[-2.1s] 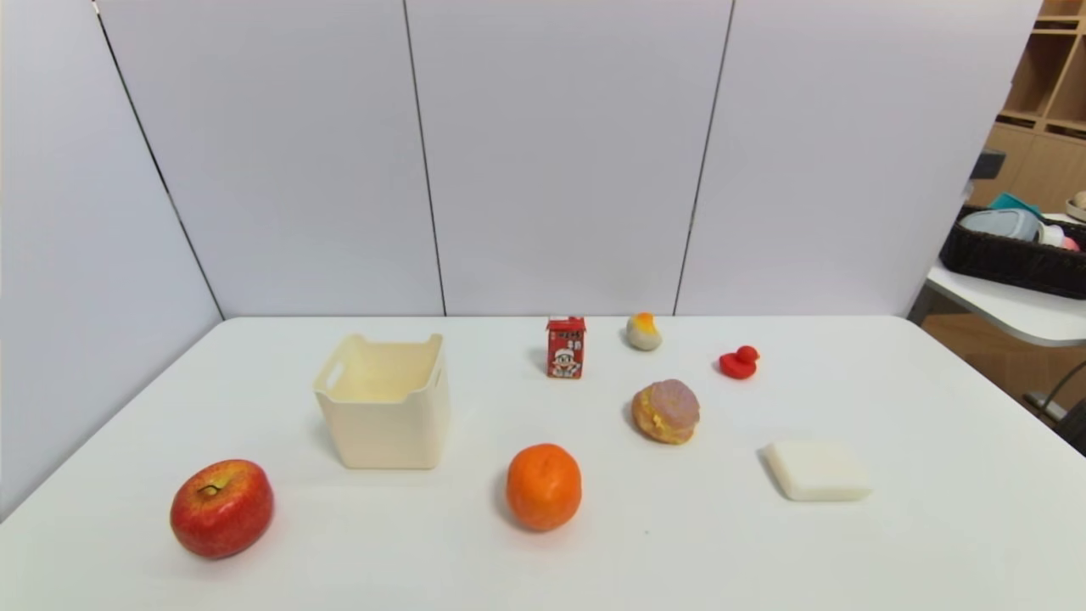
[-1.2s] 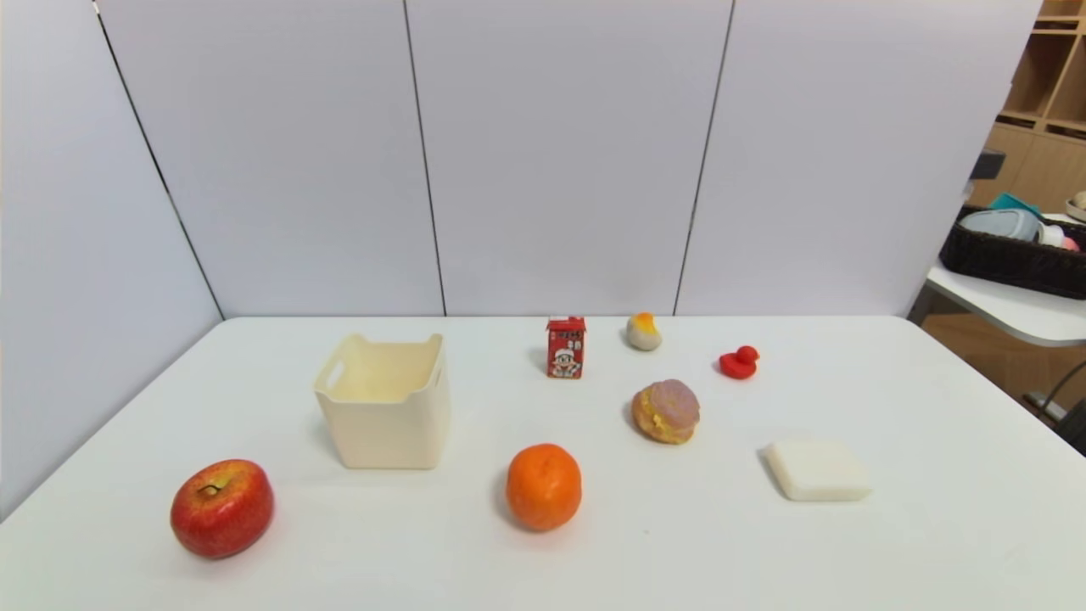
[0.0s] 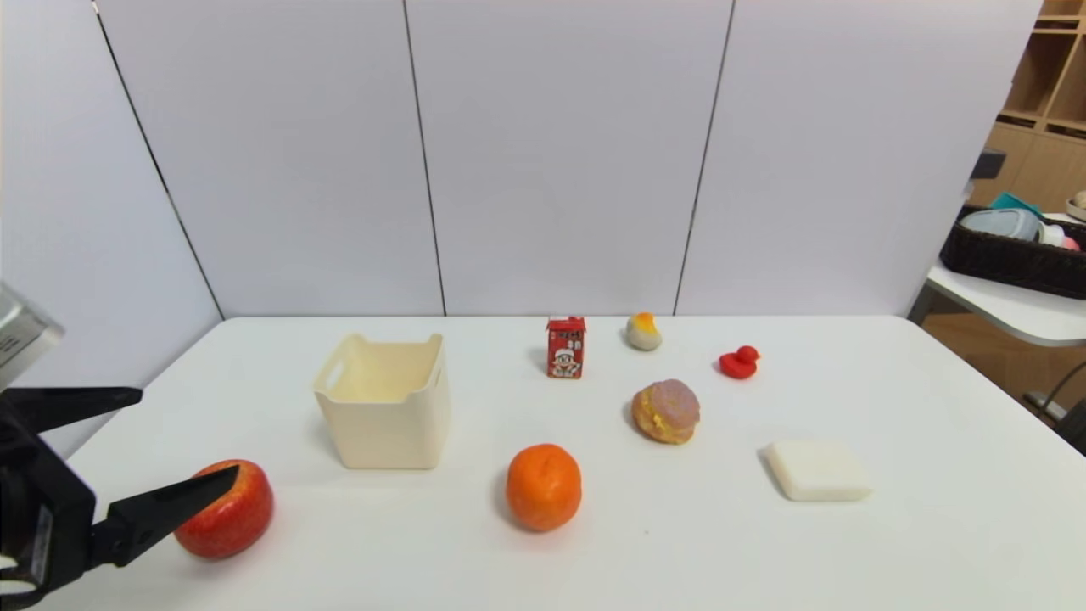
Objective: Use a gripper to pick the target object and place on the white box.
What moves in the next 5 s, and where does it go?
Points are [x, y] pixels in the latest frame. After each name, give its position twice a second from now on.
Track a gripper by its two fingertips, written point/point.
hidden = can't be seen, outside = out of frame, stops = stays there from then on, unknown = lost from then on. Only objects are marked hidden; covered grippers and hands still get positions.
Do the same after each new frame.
pink-topped cream puff: [665, 411] [665, 411] [665, 411] [665, 411] [665, 411] [665, 411] [667, 411] [670, 411] [672, 411] [664, 387] [623, 348]
robot's left gripper: [129, 399]/[225, 470] [333, 349]/[388, 435] [490, 329]/[541, 411] [587, 336]/[637, 409] [639, 357]/[685, 425] [652, 363]/[696, 427] [652, 376]/[694, 438] [656, 386]/[689, 435] [663, 395]/[682, 423] [660, 377]/[680, 405] [620, 336]/[640, 363]

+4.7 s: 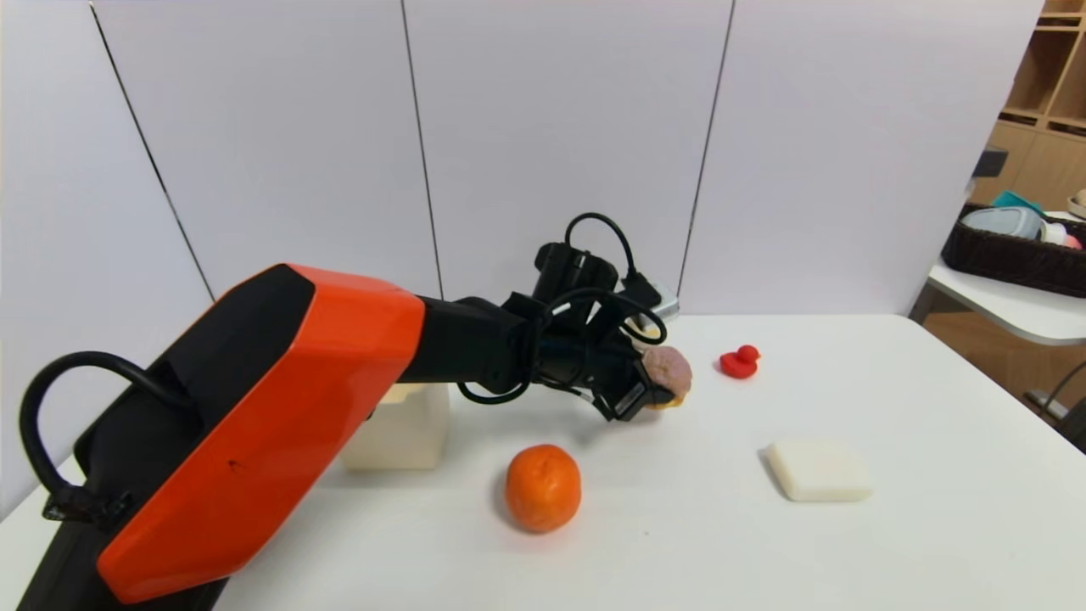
pink-topped cream puff: [660, 377] [600, 333] [478, 282] [447, 300] [415, 319] [394, 334] [396, 344] [394, 374] [391, 408] [392, 419] [392, 419]
robot's left gripper: [652, 364]/[672, 392] [593, 319]/[614, 346] [475, 274]/[497, 297] [397, 281]/[420, 301] [383, 314]/[406, 334] [385, 328]/[408, 348] [388, 340]/[410, 359] [382, 335]/[416, 364] [371, 319]/[415, 358] [341, 300]/[393, 347] [230, 297]/[302, 358]

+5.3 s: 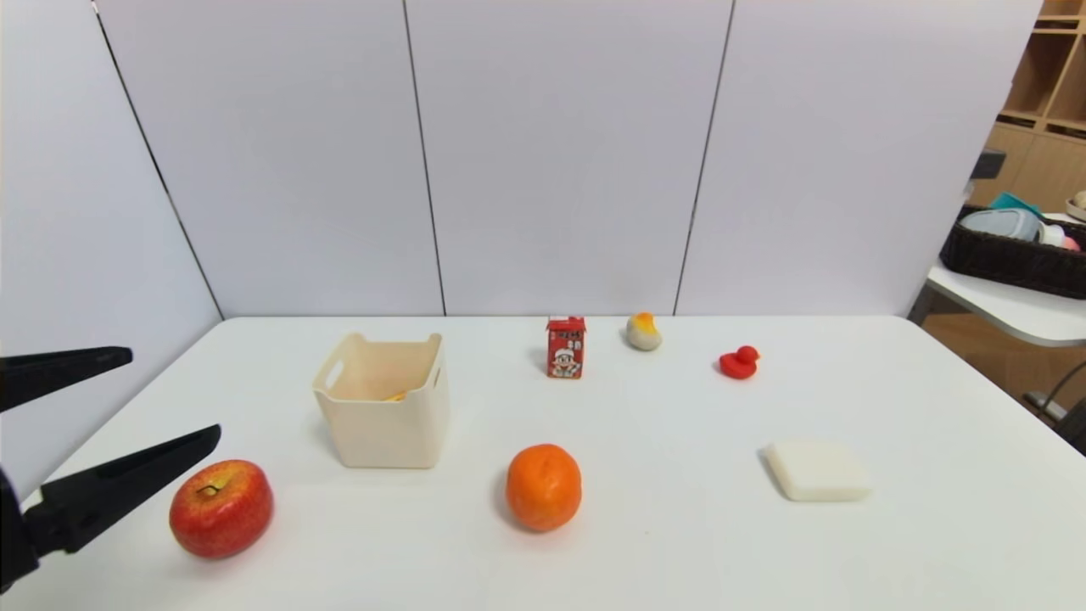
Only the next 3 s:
robot's left gripper: [118, 352]/[206, 426] [26, 514]/[129, 603] outside outside outside stops

